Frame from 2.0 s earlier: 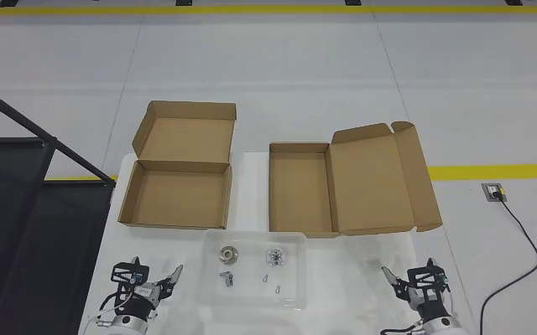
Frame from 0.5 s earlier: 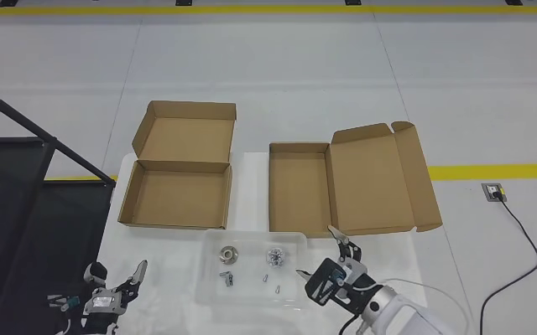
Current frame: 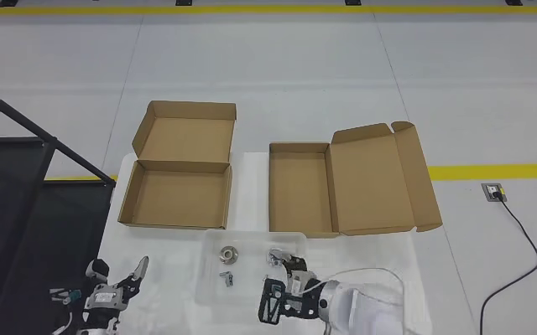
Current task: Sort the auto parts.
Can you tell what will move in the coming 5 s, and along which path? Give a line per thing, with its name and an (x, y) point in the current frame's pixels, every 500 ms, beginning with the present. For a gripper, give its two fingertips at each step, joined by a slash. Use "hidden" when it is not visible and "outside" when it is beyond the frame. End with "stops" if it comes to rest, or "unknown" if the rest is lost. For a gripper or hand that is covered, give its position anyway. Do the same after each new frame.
round silver perforated hub: (275, 257) (276, 257) (276, 257) (274, 252) (273, 228) (289, 162) (288, 162) (293, 177) (296, 185) (298, 191) (300, 193)
robot's right gripper: (263, 310)/(276, 247) (262, 296)/(274, 243) (267, 286)/(282, 239) (268, 272)/(278, 244) (259, 241)/(267, 218) (278, 173)/(288, 154) (278, 172)/(288, 153) (286, 182)/(297, 169) (291, 189)/(302, 178) (287, 199)/(305, 183) (277, 192)/(307, 164)

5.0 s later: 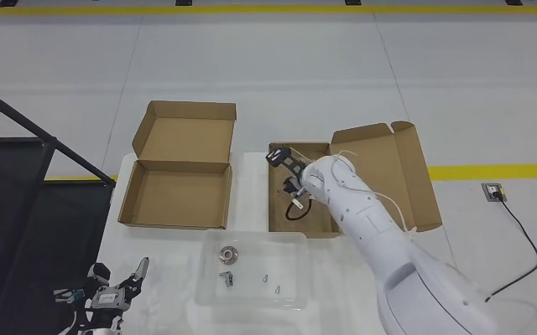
robot's right gripper: (277, 192)/(307, 164) (258, 182)/(285, 148) (258, 236)/(271, 180) (259, 252)/(261, 195) (262, 288)/(248, 238) (265, 293)/(249, 243) (273, 294)/(259, 253) (268, 292)/(260, 268) (267, 286)/(262, 272) (256, 267)/(256, 266) (278, 214)/(278, 214)

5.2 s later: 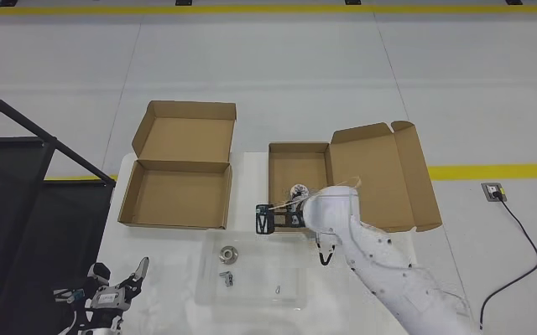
robot's right gripper: (286, 211)/(286, 210) (287, 213)/(287, 212) (287, 217)/(287, 213) (281, 219)/(281, 206) (267, 214)/(266, 200) (258, 261)/(249, 234) (277, 292)/(263, 267) (292, 309)/(264, 264) (293, 306)/(262, 265) (279, 299)/(264, 279) (277, 298)/(264, 281)

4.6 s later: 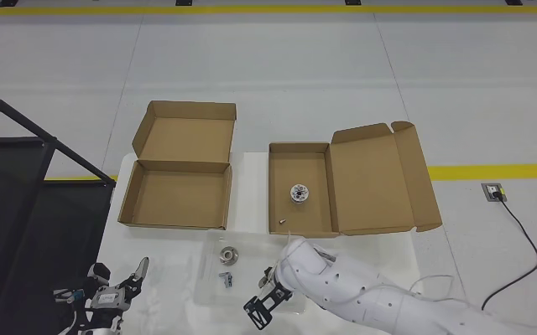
robot's right gripper: (278, 299)/(263, 280) (277, 298)/(265, 281) (276, 294)/(267, 281) (274, 289)/(273, 288) (269, 257)/(269, 257) (308, 216)/(307, 216) (308, 214)/(308, 213) (315, 194)/(315, 194) (311, 201)/(311, 201) (308, 205)/(312, 195) (310, 202)/(313, 191)

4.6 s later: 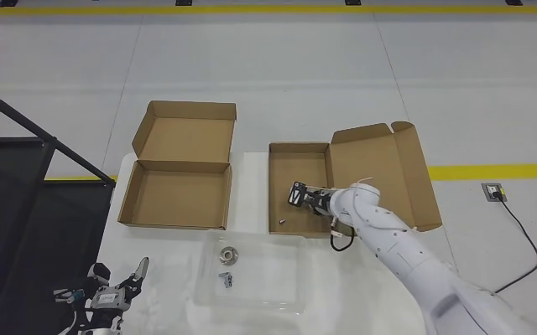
robot's left gripper: (96, 266)/(150, 259) (96, 266)/(150, 259) (96, 266)/(150, 259) (96, 266)/(150, 259) (97, 264)/(151, 258) (135, 224)/(188, 252) (182, 223)/(214, 270) (196, 225)/(220, 277) (219, 218)/(225, 274) (225, 218)/(225, 273) (229, 235)/(221, 288)
robot's right gripper: (308, 205)/(312, 195) (311, 201)/(315, 190) (315, 192)/(319, 183) (299, 215)/(309, 188) (299, 229)/(316, 179) (289, 246)/(305, 191) (292, 245)/(318, 189) stops

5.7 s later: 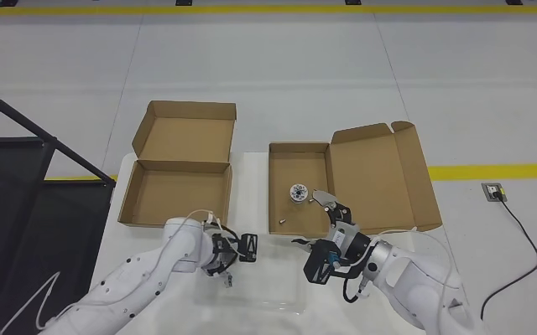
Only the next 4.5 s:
steel flange: hidden hidden hidden hidden hidden hidden (161, 215) (158, 206) (164, 196) (176, 198)
robot's left gripper: (228, 236)/(223, 278) (230, 243)/(227, 267) (231, 245)/(229, 263) (230, 250)/(229, 259) (236, 248)/(235, 257) (195, 224)/(197, 234) (157, 207)/(162, 217) (149, 205)/(155, 213) (162, 192)/(167, 199) (177, 194)/(181, 201)

